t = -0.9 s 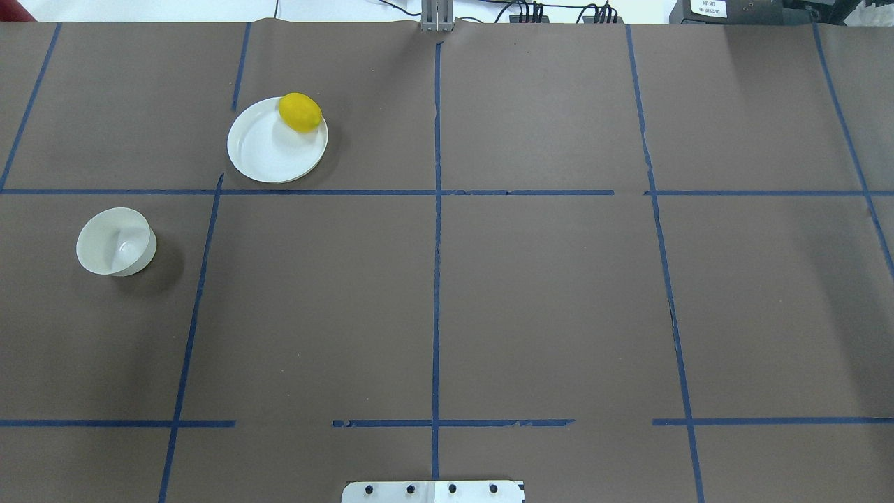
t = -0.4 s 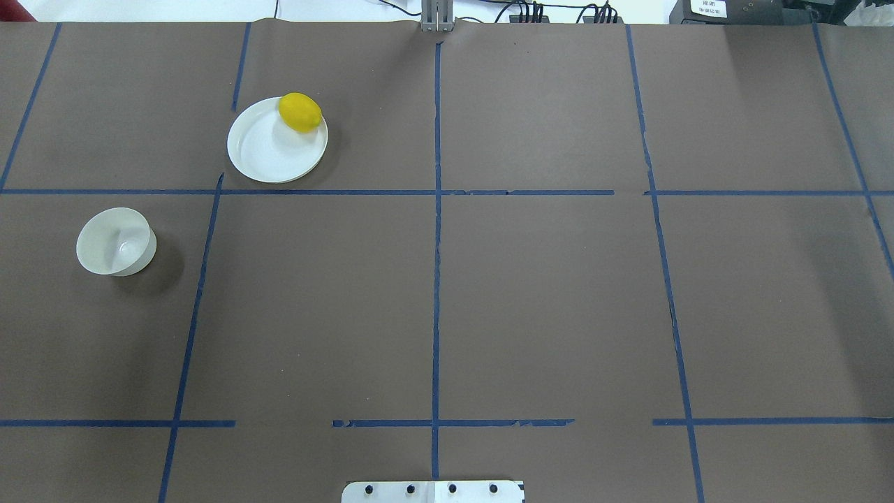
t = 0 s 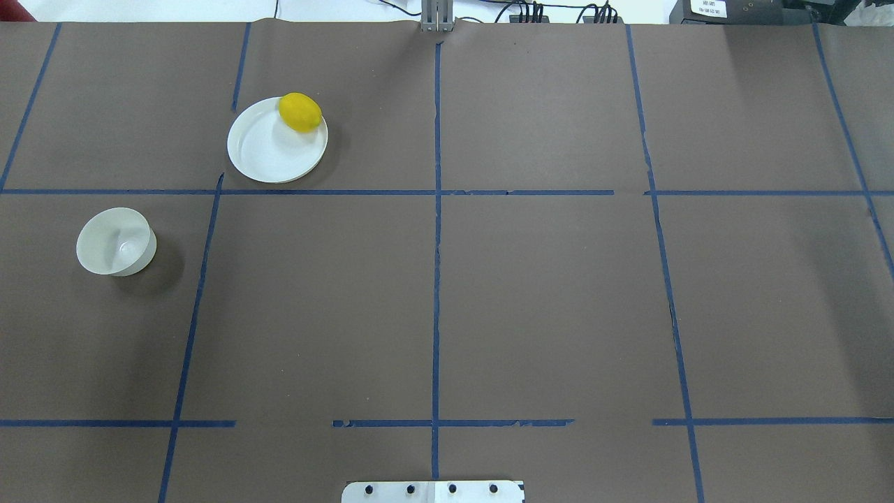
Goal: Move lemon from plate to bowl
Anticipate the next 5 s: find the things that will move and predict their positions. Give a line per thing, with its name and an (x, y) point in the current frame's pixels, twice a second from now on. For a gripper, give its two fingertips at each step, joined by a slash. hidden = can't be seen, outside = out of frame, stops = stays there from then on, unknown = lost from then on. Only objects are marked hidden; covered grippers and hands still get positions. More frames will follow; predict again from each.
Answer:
yellow lemon: (300, 112) (300, 112) (300, 112) (300, 112) (300, 112) (300, 112) (300, 112) (301, 112) (301, 110) (296, 95) (265, 97)
robot's left gripper: outside outside (1, 44)/(61, 50) (172, 44)/(227, 30) (260, 69)/(304, 42) (282, 120)/(320, 94) (277, 118)/(315, 92) (275, 119)/(312, 93) (284, 130)/(320, 104) (287, 116)/(315, 96) (259, 111)/(291, 92)

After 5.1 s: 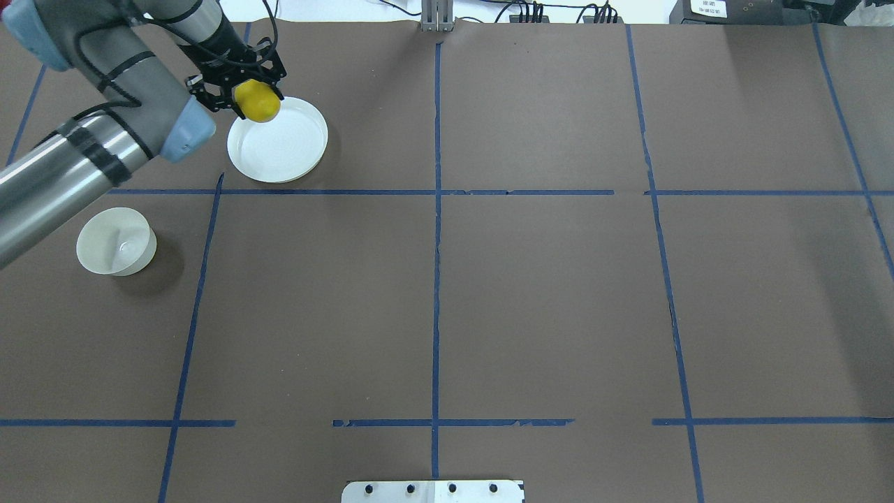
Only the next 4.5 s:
yellow lemon: (256, 99) (117, 155) (44, 199) (72, 213) (96, 231) (105, 232) (127, 240) stops
robot's left gripper: (244, 114)/(278, 97) (103, 154)/(148, 152) (24, 204)/(71, 209) (62, 217)/(102, 219) (83, 234)/(121, 238) (89, 234)/(128, 239) (82, 232)/(133, 238) (20, 200)/(73, 214) outside outside

